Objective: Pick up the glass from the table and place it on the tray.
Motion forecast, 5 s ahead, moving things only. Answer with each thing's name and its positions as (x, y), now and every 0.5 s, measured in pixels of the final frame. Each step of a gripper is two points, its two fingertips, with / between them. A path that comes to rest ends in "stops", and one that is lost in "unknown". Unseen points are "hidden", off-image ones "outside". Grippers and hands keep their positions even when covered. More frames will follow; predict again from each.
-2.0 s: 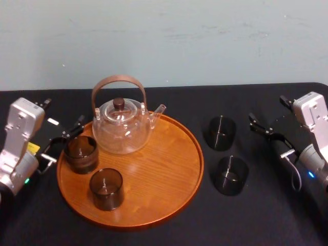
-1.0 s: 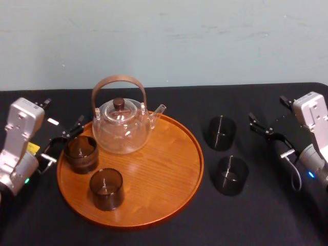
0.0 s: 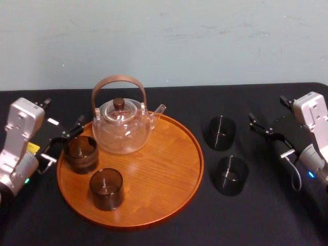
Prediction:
robot's right gripper: (252, 113)/(281, 98) (256, 119)/(285, 105) (262, 136)/(290, 120) (264, 160)/(290, 141) (253, 178)/(277, 156) (241, 189)/(262, 166) (235, 189)/(256, 168) (230, 187)/(251, 167) (226, 184)/(247, 164) (221, 179)/(241, 160) (218, 178)/(238, 159)

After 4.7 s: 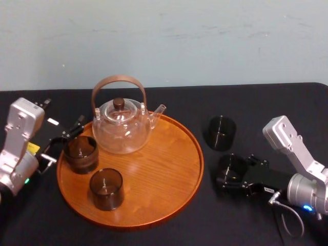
smoky brown glass: (232, 173) (231, 173) (231, 173) (233, 172) (211, 163) (189, 154) (171, 155) (164, 166) (163, 173) (163, 176) (163, 178)
robot's right gripper: (219, 178)/(239, 159) (218, 178)/(238, 159) (219, 177)/(237, 159) (221, 176)/(239, 158) (212, 161)/(228, 141) (180, 152)/(195, 130) (157, 164)/(170, 140) (152, 174)/(165, 150) (152, 180)/(164, 157) (152, 184)/(164, 161) (152, 186)/(164, 163)

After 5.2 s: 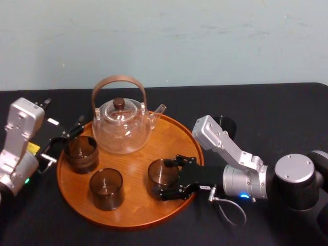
robot's right gripper: (152, 186)/(164, 163) (152, 187)/(165, 161) (153, 187)/(166, 161) (170, 193)/(182, 165) (199, 180)/(213, 153) (221, 162)/(239, 140) (231, 152)/(253, 136) (230, 147)/(252, 134) (226, 140)/(248, 128) (221, 135)/(243, 123) (218, 131)/(239, 118)

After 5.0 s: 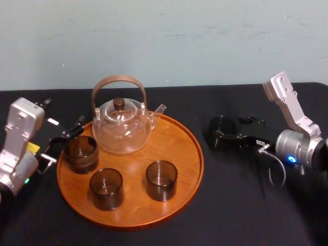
smoky brown glass: (221, 133) (222, 132) (222, 132) (222, 132) (222, 132) (222, 132) (222, 125) (204, 117) (184, 119) (168, 131) (170, 136)
robot's right gripper: (218, 131)/(239, 118) (213, 129)/(234, 116) (210, 130)/(231, 117) (210, 131)/(232, 118) (211, 130)/(231, 118) (211, 130)/(230, 118) (211, 122)/(231, 110) (199, 111)/(217, 96) (170, 119)/(187, 101) (158, 132)/(174, 114) (160, 137)/(176, 120)

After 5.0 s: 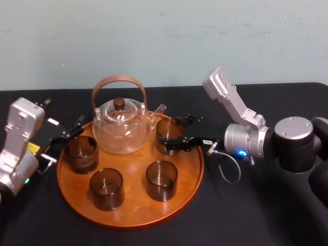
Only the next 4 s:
smoky brown glass: (170, 136) (172, 141) (173, 143) stops
robot's right gripper: (160, 137)/(176, 120) (161, 142)/(177, 125) (163, 143)/(178, 127) (162, 144)/(179, 126) (162, 144)/(179, 126) (177, 145)/(193, 126) (203, 131)/(222, 111) (222, 106)/(247, 91) (223, 111)/(250, 98)

